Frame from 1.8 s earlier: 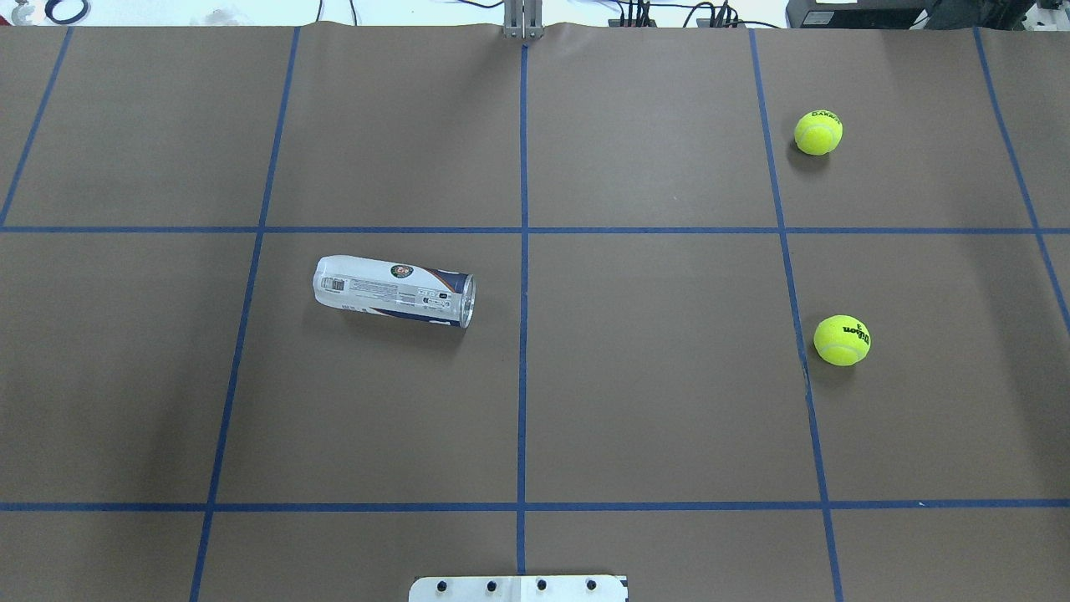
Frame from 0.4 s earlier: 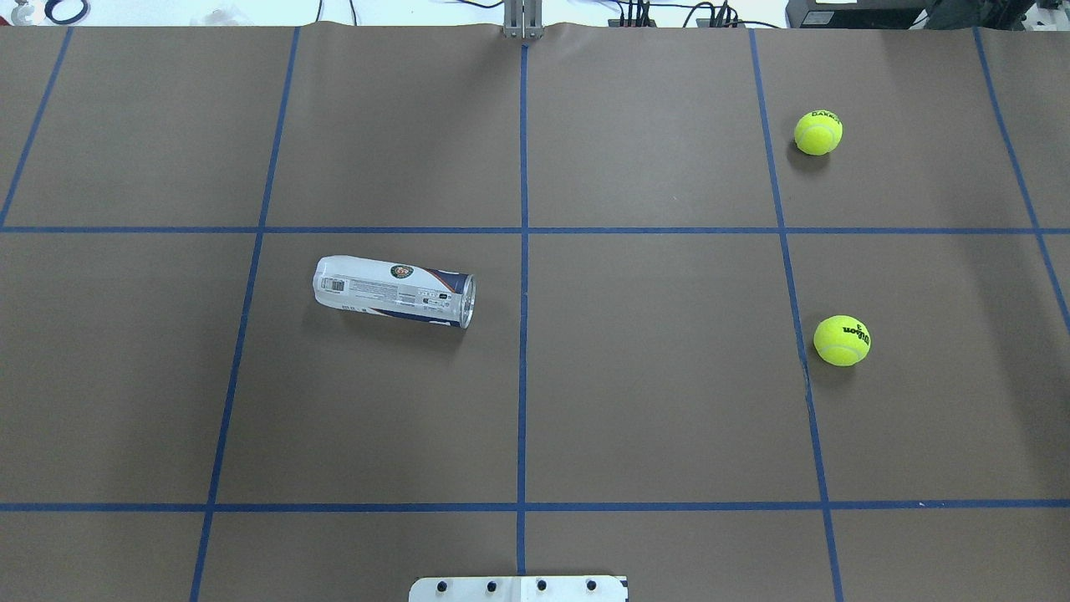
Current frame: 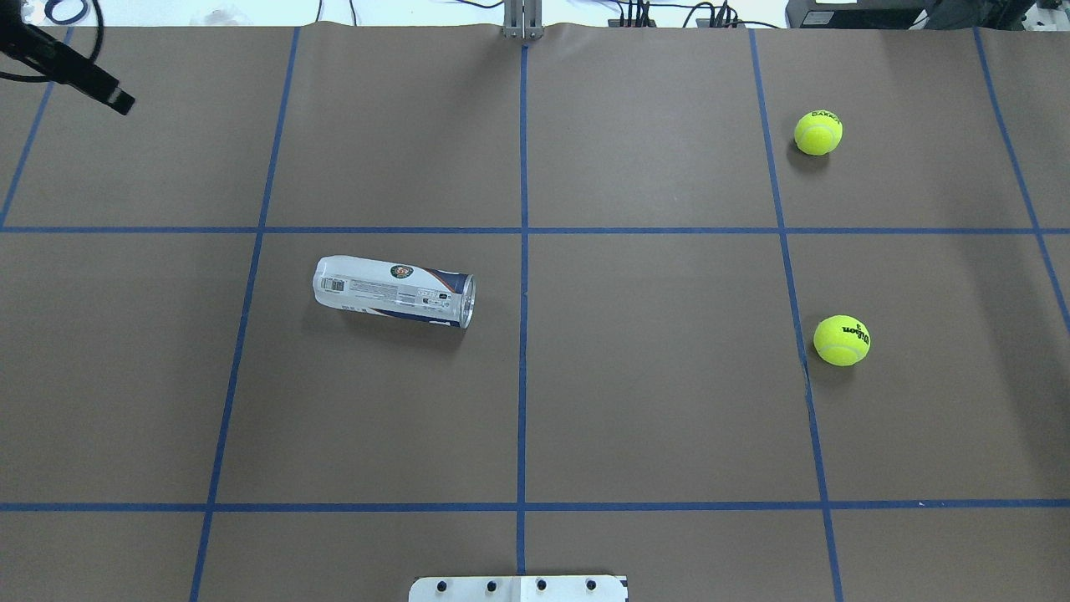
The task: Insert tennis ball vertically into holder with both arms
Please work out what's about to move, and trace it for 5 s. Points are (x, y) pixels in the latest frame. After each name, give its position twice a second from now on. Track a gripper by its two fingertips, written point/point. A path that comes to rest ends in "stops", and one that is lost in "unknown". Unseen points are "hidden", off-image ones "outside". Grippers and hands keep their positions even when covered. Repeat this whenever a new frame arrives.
robot's left gripper: (80, 79)/(135, 110) (322, 149)/(354, 202) (429, 209)/(441, 274) (460, 240)/(466, 306) (473, 236)/(472, 302) (478, 238)/(473, 304) (478, 251)/(473, 317) (472, 265)/(466, 328) stops

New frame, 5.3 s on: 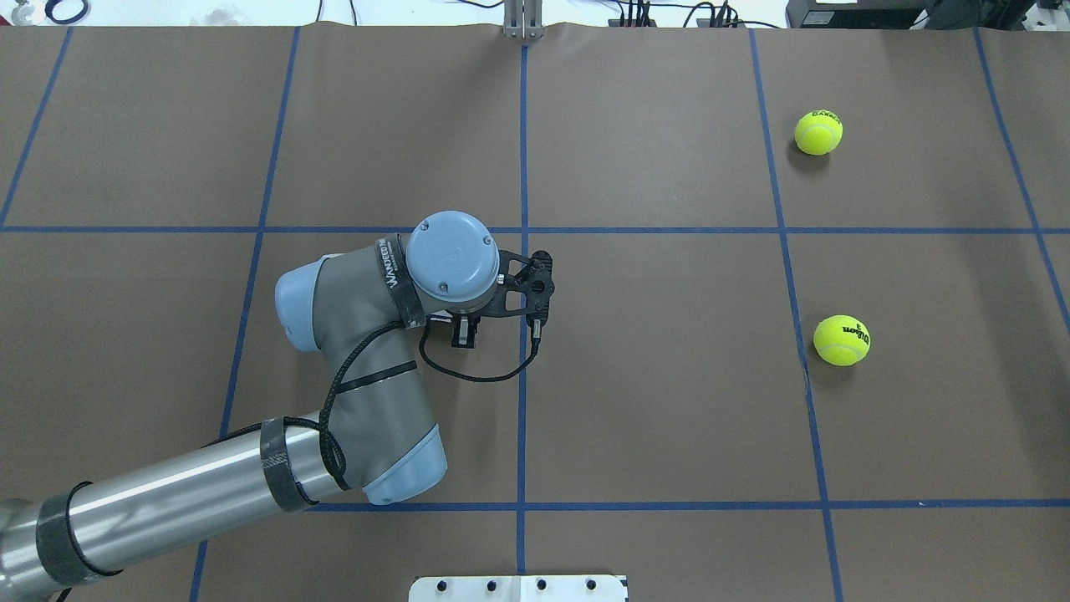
white and blue tennis ball can: (398, 291) (427, 279) (489, 257) (512, 224) (511, 204) (503, 190) (493, 182) (483, 190) (485, 204) (488, 211) (487, 214)
robot's left gripper: (475, 273)/(470, 326) (496, 256)/(498, 309) (549, 194)/(569, 252) (550, 145)/(586, 200) (520, 119)/(567, 161) (493, 104)/(543, 139) (468, 116)/(514, 146) (457, 126)/(501, 155) (462, 147)/(505, 176) (466, 153)/(508, 183) (461, 153)/(510, 188)

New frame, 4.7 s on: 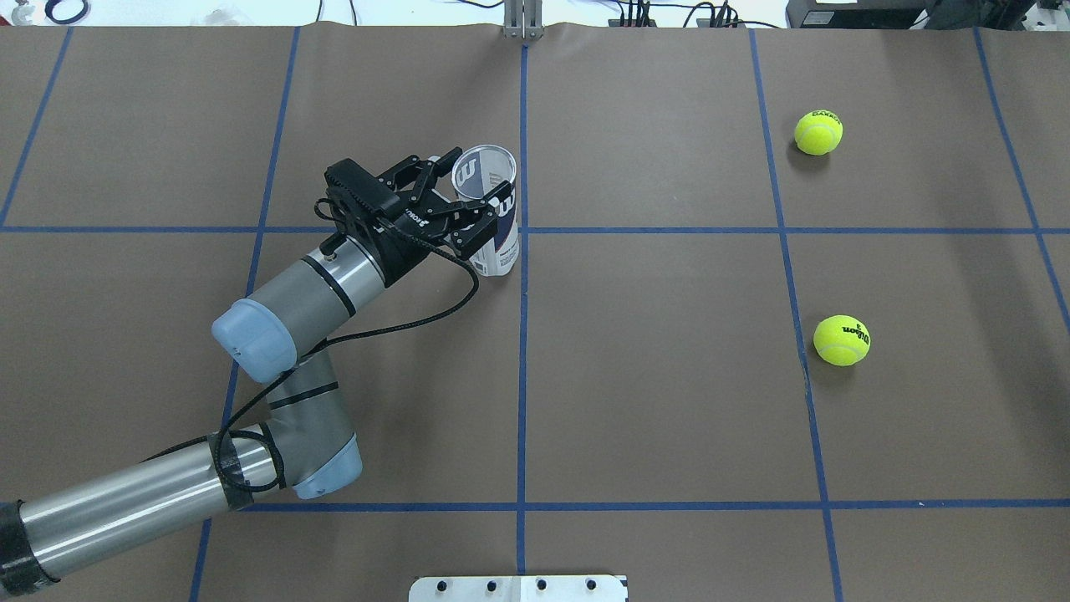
robot's left gripper: (466, 154)/(508, 184) (459, 153)/(511, 190) (467, 140)/(520, 179) (445, 108)/(501, 155) (328, 171)/(378, 219) (307, 211)/(355, 252) (313, 215)/(360, 255) stops
robot's right gripper: outside outside outside outside outside (1025, 152)/outside (913, 208)/(975, 209) (844, 267)/(902, 265) (824, 319)/(881, 314) (825, 344)/(882, 336) (822, 349)/(871, 342)

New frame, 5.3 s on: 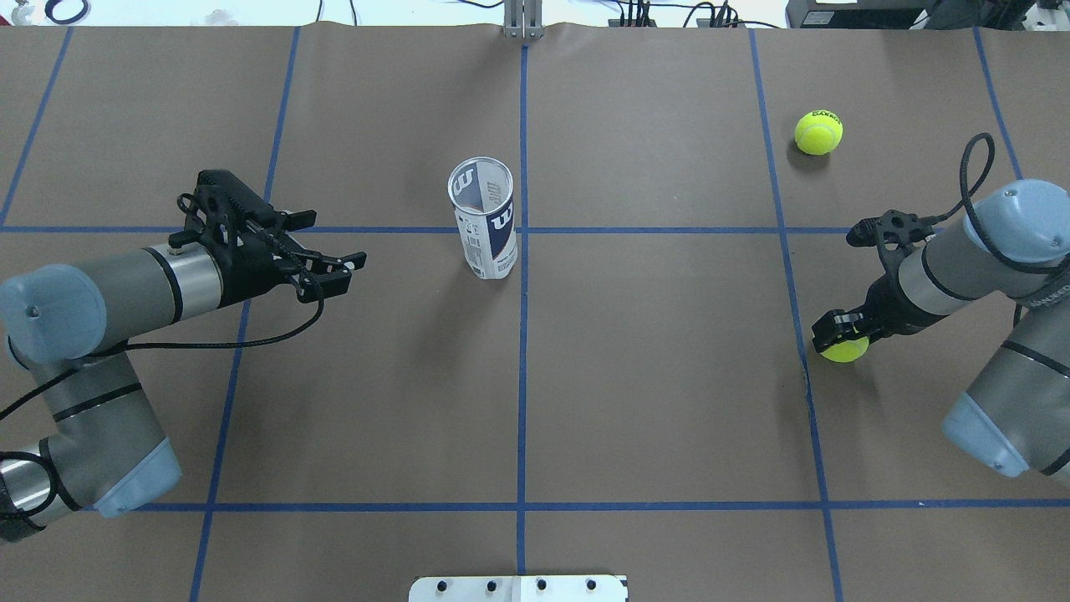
yellow tennis ball: (841, 336) (844, 296) (835, 253) (821, 224) (803, 207) (784, 192) stops
robot's left gripper: (319, 218)/(365, 257) (358, 237)/(402, 276) (405, 260)/(451, 297) (445, 257)/(492, 292) (460, 254)/(507, 289) (460, 250)/(507, 285) (453, 240)/(501, 274) (460, 235)/(509, 268) (462, 222)/(512, 254) (457, 215)/(507, 246) (467, 213)/(517, 244)
robot's right gripper: (821, 346)/(862, 340) (823, 306)/(864, 302) (812, 259)/(853, 256) (799, 233)/(840, 230) (771, 209)/(814, 207) (758, 199)/(802, 197) stops

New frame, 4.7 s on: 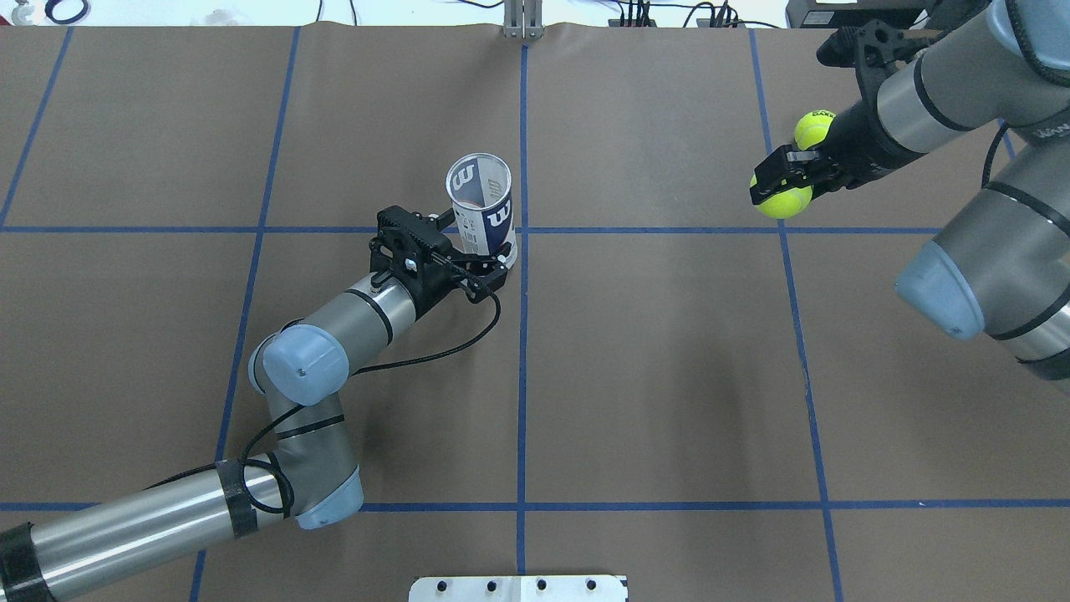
yellow tennis ball: (781, 191) (780, 190) (776, 187) (739, 169) (654, 142) (546, 148) (476, 162) (477, 147) (487, 143) (486, 152) (485, 158)
robot's left gripper: (458, 214)/(508, 245) (471, 213)/(521, 244) (472, 213)/(521, 244) (473, 215)/(519, 243) (476, 215)/(518, 241) (479, 216)/(518, 240) (483, 214)/(521, 238) (483, 214)/(521, 237) (483, 213)/(521, 237) (481, 209)/(520, 233) (480, 203)/(518, 227)
robot's right gripper: (756, 198)/(800, 196) (756, 199)/(800, 197) (752, 195)/(796, 193) (726, 182)/(771, 180) (625, 139)/(677, 146) (500, 151)/(558, 163) (440, 163)/(499, 173) (448, 142)/(505, 152) (460, 140)/(515, 149) (458, 153)/(512, 161) (455, 160)/(510, 167)

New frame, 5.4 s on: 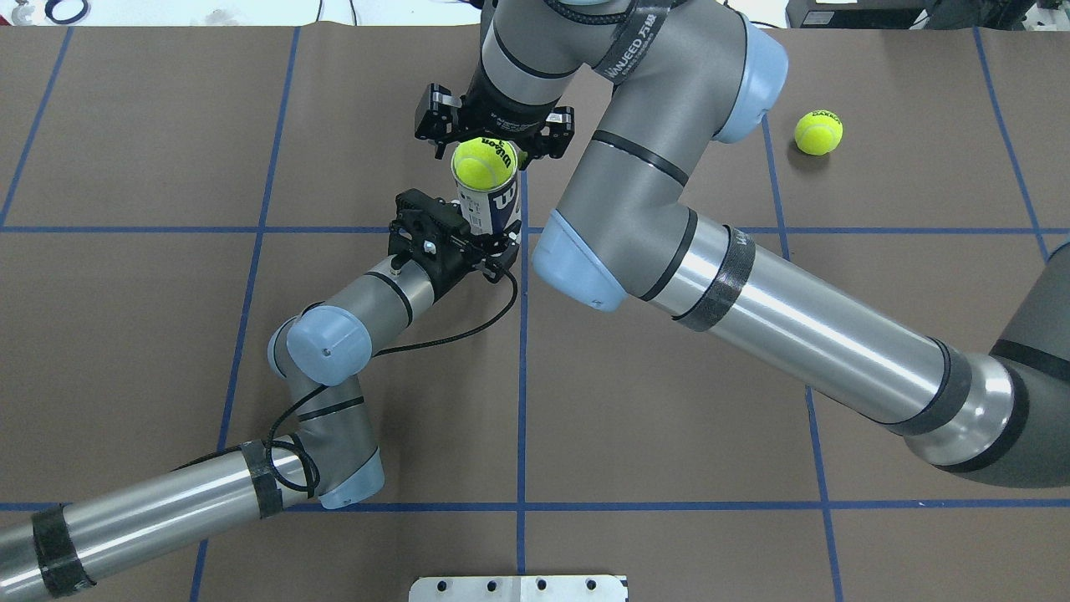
yellow tennis ball: (483, 162) (483, 161) (483, 161) (483, 162) (486, 176) (489, 192) (490, 197) (490, 196) stops
robot's right gripper: (443, 153)/(519, 163) (444, 136)/(521, 148) (471, 130)/(500, 135) (482, 132)/(482, 132) (485, 157)/(485, 157) (487, 131)/(487, 131) (617, 21)/(617, 21) (804, 22)/(820, 21) (828, 65)/(881, 52) (816, 103)/(868, 86) (808, 130)/(859, 113)

